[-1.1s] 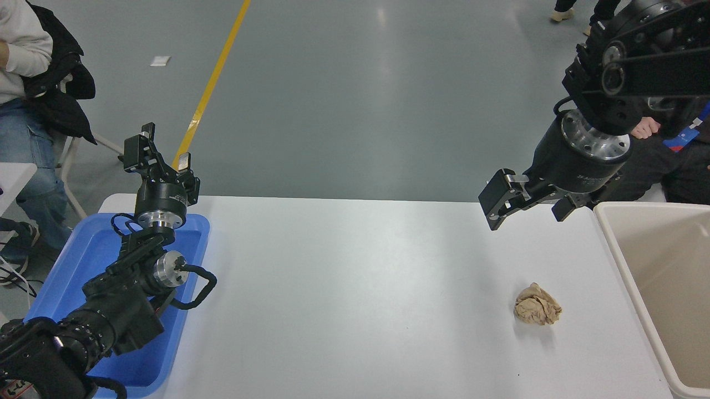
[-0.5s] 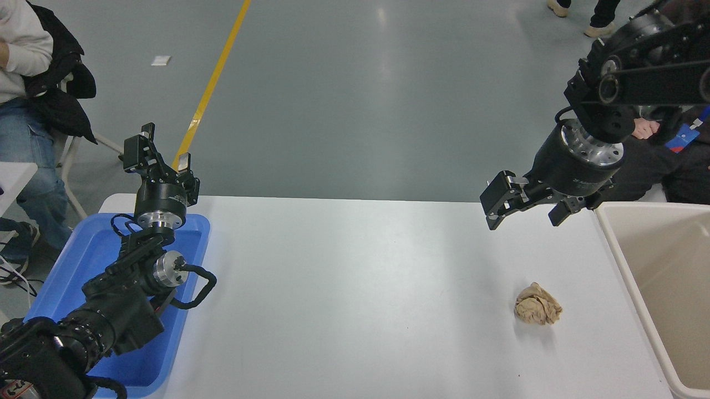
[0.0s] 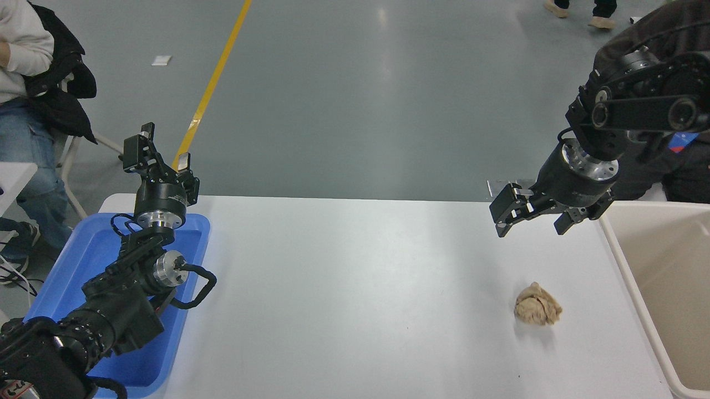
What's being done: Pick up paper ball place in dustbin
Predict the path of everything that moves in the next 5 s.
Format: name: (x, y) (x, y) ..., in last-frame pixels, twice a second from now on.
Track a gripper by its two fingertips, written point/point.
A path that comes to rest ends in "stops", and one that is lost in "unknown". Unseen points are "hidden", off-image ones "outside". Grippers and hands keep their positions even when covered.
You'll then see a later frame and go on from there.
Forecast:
crumpled brown paper ball: (538, 305) (538, 305) (538, 305) (544, 310) (548, 303) (589, 231) (626, 212) (693, 211) hidden (670, 260) (665, 264)
right gripper: (500, 234)/(559, 232) (519, 278)/(570, 279) (524, 298)/(562, 297) (526, 310)/(558, 313) (536, 298)/(552, 300) (579, 229)/(596, 228) (612, 214)/(630, 211) outside (704, 262)/(709, 266) (657, 272)/(679, 275) (641, 277)/(670, 282)

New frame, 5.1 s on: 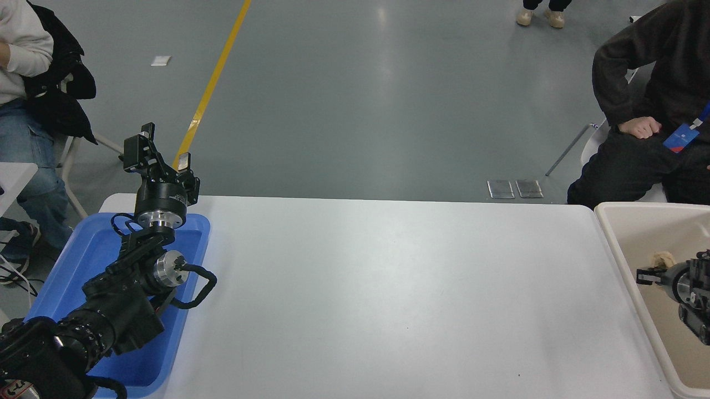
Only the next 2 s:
right gripper: (639, 277)/(670, 284) (633, 249)/(675, 260) (619, 196)/(641, 226) (558, 164)/(563, 180) (489, 186)/(527, 152)

